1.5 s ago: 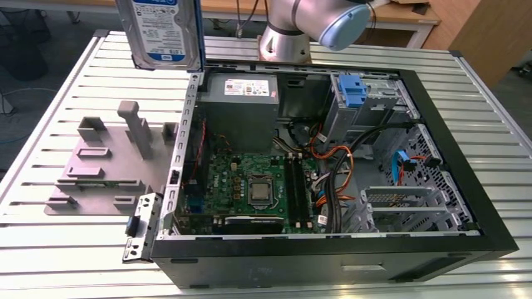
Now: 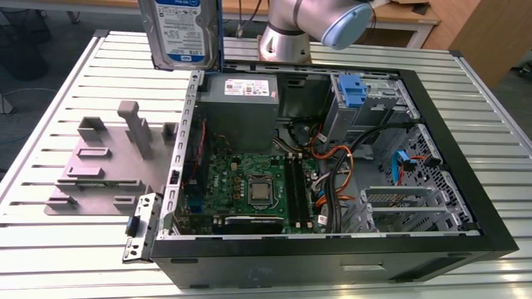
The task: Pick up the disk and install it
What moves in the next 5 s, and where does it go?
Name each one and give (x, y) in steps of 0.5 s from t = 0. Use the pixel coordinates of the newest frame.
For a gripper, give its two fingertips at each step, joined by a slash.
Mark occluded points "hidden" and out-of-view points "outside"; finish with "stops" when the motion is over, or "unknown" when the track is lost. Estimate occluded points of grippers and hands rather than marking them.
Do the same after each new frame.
hard disk in blue caddy: (182, 20) (190, 20) (198, 21) (206, 21) (215, 21) (224, 22) (235, 22) (243, 22) (253, 23) (262, 23) (270, 24)

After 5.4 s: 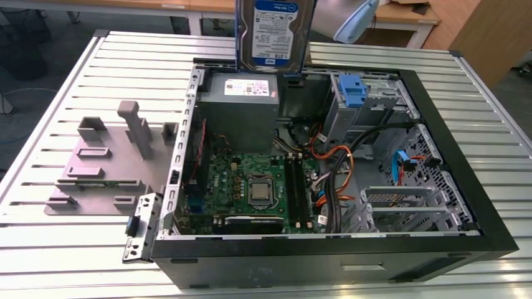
hard disk in blue caddy: (275, 24) (281, 24) (288, 24) (293, 25) (299, 25) (305, 25) (307, 26) (308, 26) (309, 27) stops

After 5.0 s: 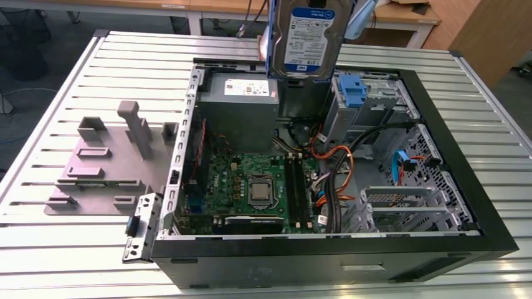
hard disk in blue caddy: (310, 30) (311, 32) (311, 34) (312, 38) (313, 42) (315, 46) (316, 50) (317, 55) (319, 61) (321, 66) (322, 72)
black robot gripper: (317, 7)/(315, 1) (318, 9)/(316, 2) (319, 11)/(317, 4) (320, 14)/(318, 6) (321, 18)/(320, 10) (323, 23)/(321, 14) (324, 27)/(323, 18) (326, 32)/(324, 22) (328, 38)/(326, 28) (330, 44)/(328, 34) (332, 50)/(330, 40)

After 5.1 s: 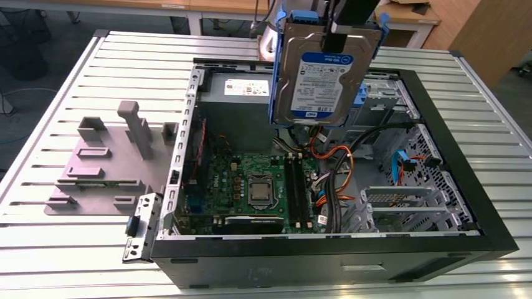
hard disk in blue caddy: (322, 73) (325, 80) (326, 86) (328, 93) (330, 100) (333, 110) (336, 119) (338, 125) (340, 129) (342, 130) (351, 130)
black robot gripper: (332, 51)/(330, 42) (335, 59)/(333, 48) (337, 65)/(335, 55) (339, 72)/(337, 61) (342, 80)/(339, 68) (346, 91)/(343, 79) (349, 101)/(346, 89) (351, 108)/(348, 96) (353, 112)/(350, 100) (357, 113)/(353, 101) (366, 114)/(362, 101)

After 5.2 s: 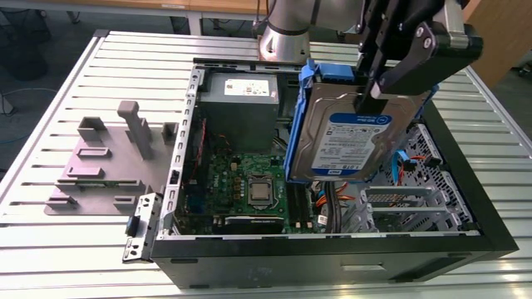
hard disk in blue caddy: (354, 130) (366, 130) (378, 130) (389, 130) (401, 130) (412, 131) (423, 132) (434, 132) (446, 132) (456, 133) (466, 134)
black robot gripper: (369, 114)/(366, 101) (382, 114)/(378, 101) (395, 114)/(391, 101) (409, 115)/(404, 102) (421, 116)/(416, 103) (433, 116)/(428, 104) (445, 117)/(440, 104) (457, 117)/(451, 105) (470, 118)/(464, 105) (482, 119)/(475, 106) (492, 120)/(485, 108)

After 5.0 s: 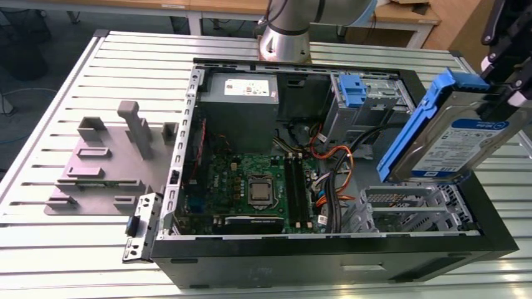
hard disk in blue caddy: (466, 134) (465, 137) (464, 140) (463, 144) (462, 147) (458, 150) (455, 153) (453, 155) stops
black robot gripper: (492, 120)/(485, 108) (491, 125)/(484, 112) (490, 129)/(483, 116) (489, 133)/(482, 120) (487, 137)/(481, 125) (484, 141)/(477, 129) (480, 146)/(474, 133) (478, 147)/(472, 135) (476, 149)/(470, 136) stops

